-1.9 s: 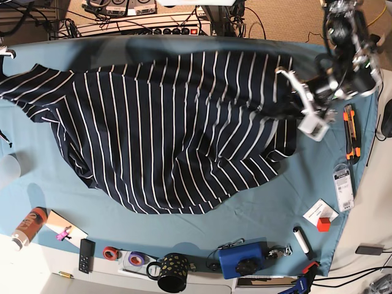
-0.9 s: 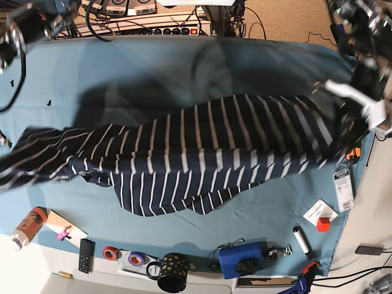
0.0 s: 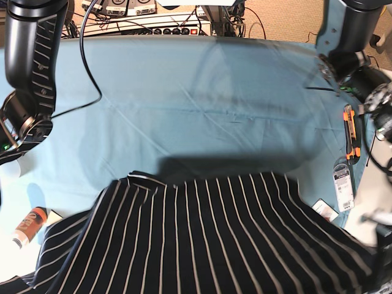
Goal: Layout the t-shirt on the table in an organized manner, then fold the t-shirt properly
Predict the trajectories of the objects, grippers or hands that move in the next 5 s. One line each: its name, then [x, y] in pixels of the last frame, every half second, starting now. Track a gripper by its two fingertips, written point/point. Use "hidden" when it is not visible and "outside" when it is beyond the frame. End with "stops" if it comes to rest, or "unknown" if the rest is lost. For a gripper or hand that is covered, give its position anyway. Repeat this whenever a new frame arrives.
navy striped t-shirt: [199, 246] [202, 227] [209, 194] [202, 174] [203, 162] [196, 164] [195, 164] [195, 161] [195, 159] stops
robot's left gripper: [384, 287]/[383, 287] outside outside outside [370, 241]/[369, 240] [306, 263]/[305, 263] [306, 275]/[291, 272] [291, 262]/[277, 257] [303, 274]/[292, 271] outside [363, 290]/[355, 289]
robot's right gripper: outside outside outside outside [28, 244]/[27, 243] [52, 225]/[52, 225] [49, 233]/[38, 229] [57, 225]/[47, 222] [63, 238]/[53, 235] [42, 251]/[36, 245] [41, 245]/[31, 240]

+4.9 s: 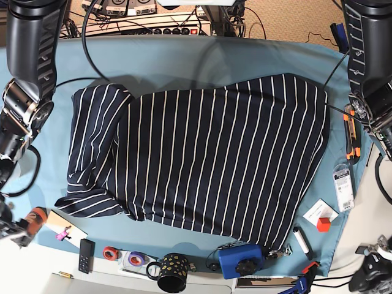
robot's left gripper: [367, 293]/[358, 293] [375, 279]/[371, 277] outside/[391, 234] [373, 183]/[369, 181] [366, 127]/[363, 126] outside outside outside outside outside outside
robot's right gripper: [30, 240]/[20, 234] [42, 257]/[33, 255] [28, 214]/[18, 211] [31, 147]/[21, 145] [28, 98]/[17, 96] [74, 88]/[64, 87] [106, 88]/[97, 88] [88, 131]/[88, 131] [61, 119]/[56, 118] [82, 96]/[72, 95] [103, 105]/[102, 105]

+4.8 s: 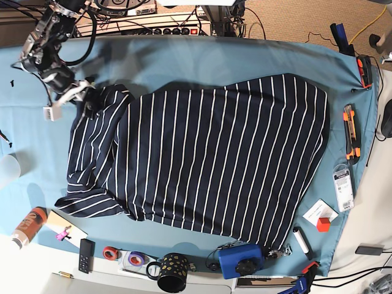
navy striped t-shirt: [197, 158] [200, 163] [203, 168] [203, 169] [202, 169] [202, 170] [202, 170] [202, 170] [202, 170] [201, 169] [194, 167]
robot's right gripper: [103, 102]/[92, 102] [66, 158]/[65, 157] [65, 215]/[64, 215] [92, 233]/[80, 234] [71, 261]/[59, 259] [68, 238]/[59, 238] [74, 149]/[66, 147] [96, 158]/[86, 156] [110, 160]/[103, 159] [96, 162]/[96, 162] [69, 158]/[69, 158]

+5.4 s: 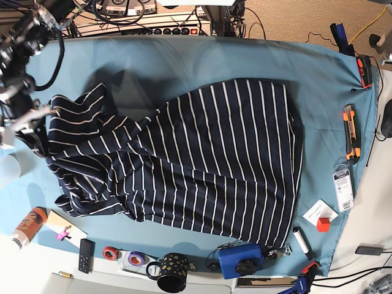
navy striped t-shirt: [187, 162] [187, 162] [187, 162] [187, 162] [185, 162] [179, 159] [173, 156] [173, 156] [172, 155] [173, 151] [179, 150]
robot's left gripper: outside outside outside outside outside [379, 94]/[371, 93] [289, 101]/[277, 96] [276, 98]/[260, 94] [268, 97]/[267, 96] [300, 107]/[299, 107] [337, 111]/[336, 111]
robot's right gripper: [51, 150]/[50, 150] [100, 149]/[88, 152] [53, 138]/[43, 137] [90, 115]/[82, 116] [66, 121]/[65, 122] [40, 84]/[39, 84] [44, 71]/[43, 71] [44, 71]/[43, 71] [44, 71]/[43, 71] [44, 71]/[43, 71] [44, 78]/[44, 78]

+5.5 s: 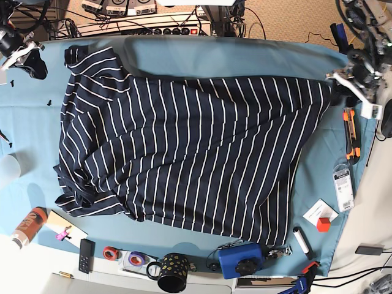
navy striped t-shirt: [186, 150] [186, 150] [186, 150] [186, 150] [180, 148] [171, 146] [171, 146] [170, 146] [173, 138] [183, 134] [187, 142]
robot's left gripper: [349, 108]/[335, 107] outside outside outside/[390, 104] [348, 100]/[334, 99] [326, 85]/[314, 84] [313, 83]/[301, 82] [293, 86]/[292, 86] [338, 97]/[337, 97] [366, 94]/[366, 94] [345, 108]/[344, 108]
robot's right gripper: [47, 71]/[47, 71] [55, 62]/[47, 62] [88, 52]/[82, 51] [85, 59]/[85, 59] [58, 64]/[57, 64] [32, 63]/[32, 63] [32, 63]/[32, 63] [30, 65]/[30, 65] outside outside [27, 94]/[26, 94]

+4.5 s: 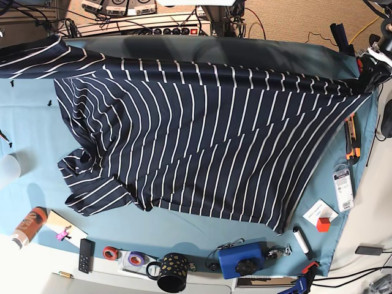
navy striped t-shirt: [183, 134] [187, 142] [187, 149] [185, 150] [184, 151] stops
robot's left gripper: [366, 94]/[366, 94] [345, 108]/[344, 108] [346, 143]/[345, 142] [328, 148]/[327, 147] [336, 154]/[322, 152] [366, 147]/[351, 146] [384, 131]/[371, 131] stops
robot's right gripper: outside [27, 94]/[26, 94] [42, 138]/[41, 138] [56, 162]/[56, 162] [63, 168]/[54, 168] [27, 170]/[21, 169] [46, 165]/[37, 165] [73, 157]/[64, 159] [26, 172]/[20, 171] [40, 106]/[35, 105] [72, 92]/[65, 91]

